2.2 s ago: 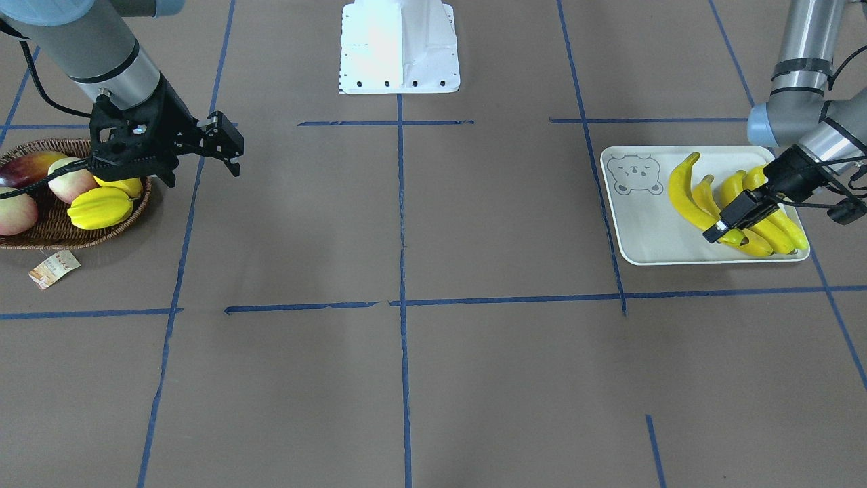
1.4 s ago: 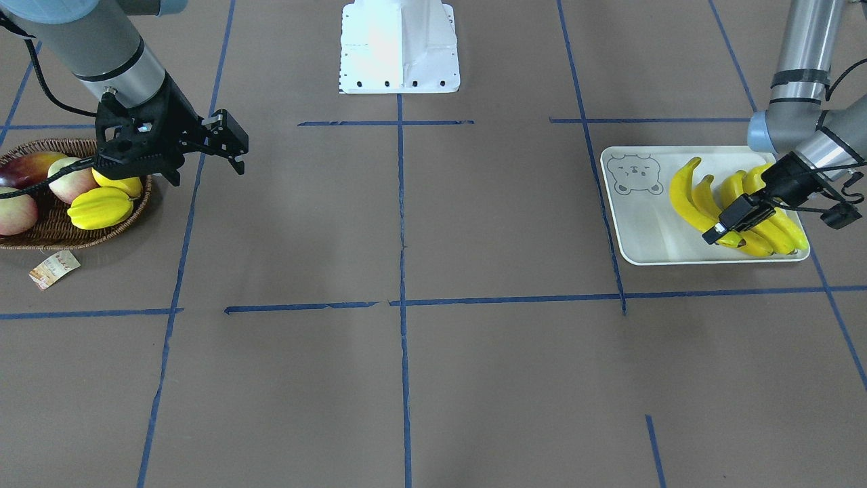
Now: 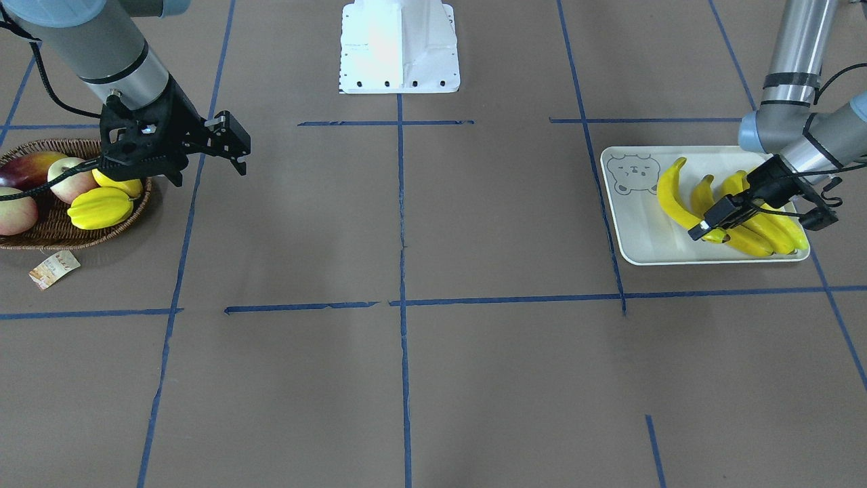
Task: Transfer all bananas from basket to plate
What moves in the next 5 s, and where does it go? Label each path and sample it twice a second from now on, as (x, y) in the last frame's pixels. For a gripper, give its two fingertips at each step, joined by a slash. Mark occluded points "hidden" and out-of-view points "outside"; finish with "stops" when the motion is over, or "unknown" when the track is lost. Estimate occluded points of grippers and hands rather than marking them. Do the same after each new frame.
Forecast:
yellow banana: (680, 207) (674, 217) (669, 224) stops
robot's left gripper: (699, 238)/(691, 238) (699, 235)/(689, 234) (719, 229)/(708, 228) (745, 231)/(725, 224) (776, 247)/(746, 235) (811, 267)/(769, 253) outside/(824, 265) outside outside outside outside
robot's right gripper: (244, 171)/(185, 182) (244, 172)/(185, 183) (244, 171)/(185, 182) (236, 174)/(177, 184) (231, 176)/(172, 186) (226, 178)/(166, 188) (191, 189)/(130, 200) (115, 211)/(48, 228) (7, 214)/outside outside outside

